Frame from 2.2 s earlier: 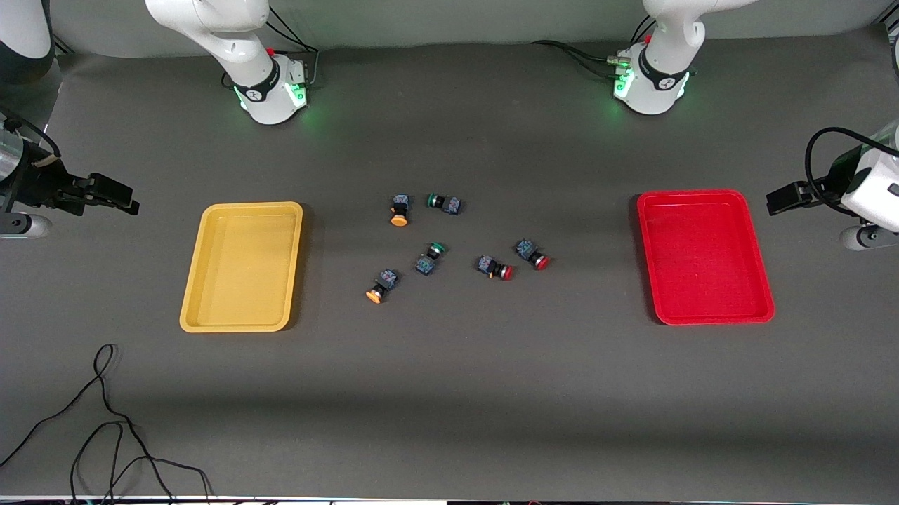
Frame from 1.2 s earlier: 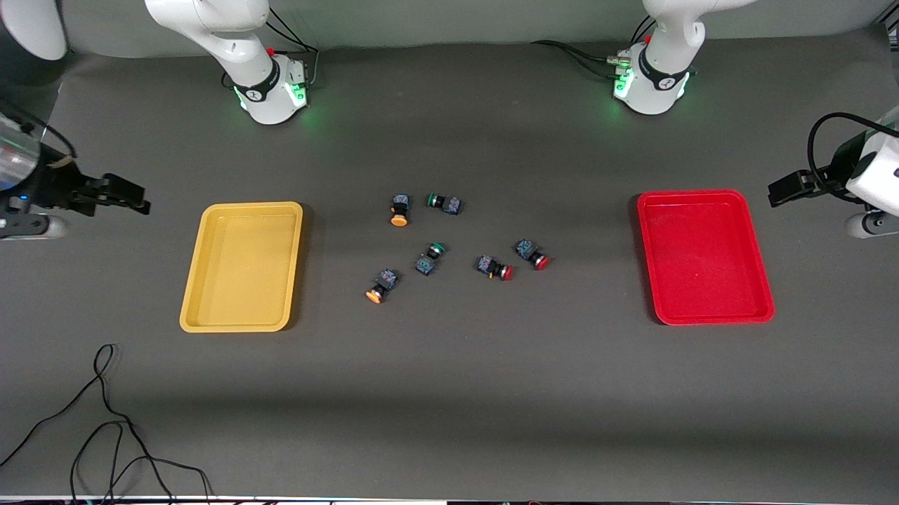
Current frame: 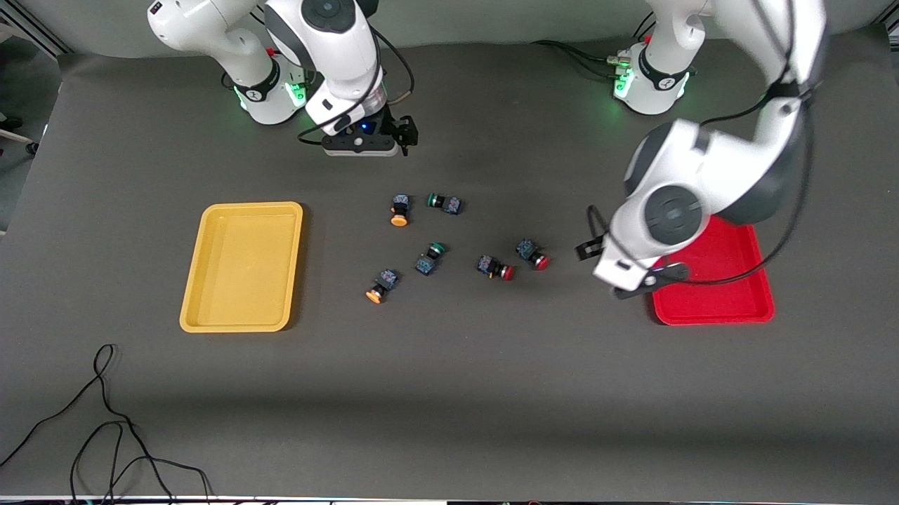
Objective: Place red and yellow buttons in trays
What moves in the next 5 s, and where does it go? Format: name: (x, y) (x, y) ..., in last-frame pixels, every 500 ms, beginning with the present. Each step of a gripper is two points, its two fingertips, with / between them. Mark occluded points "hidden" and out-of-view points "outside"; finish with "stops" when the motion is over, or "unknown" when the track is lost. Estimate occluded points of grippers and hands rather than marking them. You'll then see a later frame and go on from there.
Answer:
yellow push button: (400, 210) (400, 210) (400, 210) (400, 210) (400, 210) (398, 205) (355, 211) (262, 237) (201, 259) (219, 271) (222, 276)
red push button: (494, 268) (494, 268) hidden hidden hidden hidden hidden hidden (645, 269) (676, 243) (684, 234)
robot's left gripper: (593, 251)/(636, 236) (555, 261)/(590, 240) (519, 268)/(547, 242) (490, 279)/(512, 249) (477, 287)/(495, 256) (482, 284)/(496, 260) (490, 282)/(499, 267) (550, 291)/(559, 275) (681, 275)/(694, 259) (669, 251)/(680, 239) (674, 244)/(688, 229)
robot's right gripper: (361, 153)/(403, 153) (365, 173)/(405, 173) (379, 201)/(415, 201) (381, 211)/(415, 211) (388, 214)/(406, 215) (393, 214)/(405, 214) (360, 207)/(375, 208) (251, 255)/(265, 253) (182, 265)/(196, 262) (215, 276)/(227, 273) (204, 287)/(231, 280)

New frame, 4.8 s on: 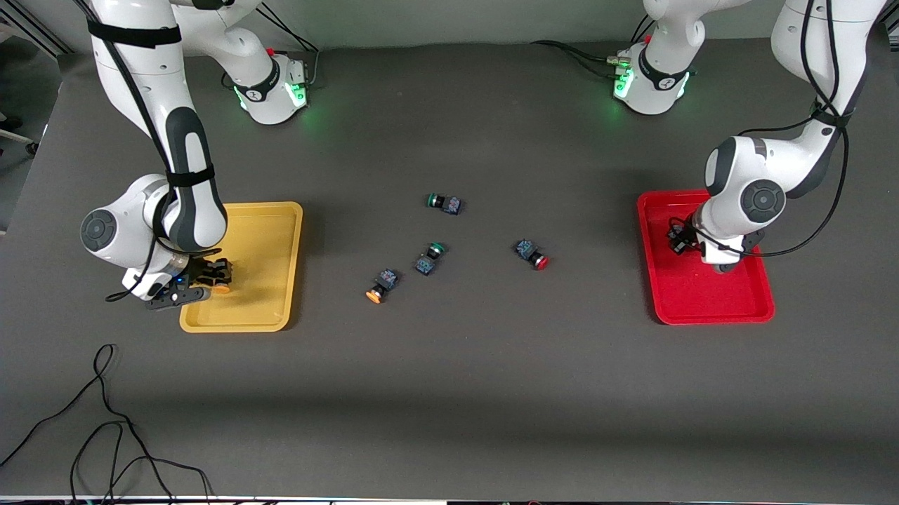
yellow push button: (382, 286) (382, 286) (382, 286) (382, 286) (382, 286) (383, 287) (385, 289) (367, 281) (300, 267) (227, 274) (246, 277)
red push button: (532, 254) (532, 254) (532, 254) (532, 254) hidden hidden (559, 261) (660, 265) (736, 260) (723, 260) (728, 251)
robot's left gripper: (674, 243)/(685, 231) (677, 250)/(702, 225) (610, 281)/(635, 249) (547, 290)/(565, 258) (528, 278)/(541, 251) (532, 263)/(537, 254) (563, 267)/(563, 267) (665, 270)/(665, 270) (740, 264)/(740, 264) (722, 264)/(724, 262) (725, 271)/(752, 248)
robot's right gripper: (212, 282)/(227, 279) (186, 289)/(223, 280) (212, 284)/(254, 280) (328, 272)/(367, 279) (365, 278)/(396, 294) (371, 282)/(400, 298) (381, 287)/(395, 294) (363, 278)/(380, 283) (292, 265)/(312, 261) (209, 272)/(226, 267) (241, 278)/(256, 274)

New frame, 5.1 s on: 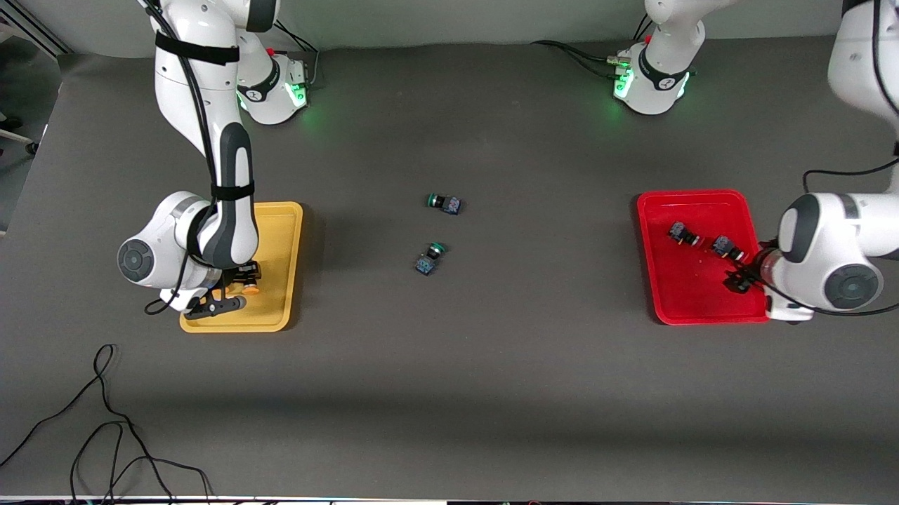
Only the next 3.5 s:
robot's left gripper: (731, 272)/(761, 246) (769, 276)/(814, 252) (799, 249)/(856, 238) (793, 244)/(850, 241) (791, 240)/(853, 239) (783, 241)/(846, 241) (801, 231)/(865, 232) (785, 219)/(849, 223)
robot's right gripper: (241, 279)/(257, 275) (232, 288)/(264, 280) (195, 281)/(236, 272) (179, 271)/(226, 261) (154, 259)/(202, 254) (106, 235)/(154, 229) (80, 229)/(130, 226) (79, 227)/(130, 225)

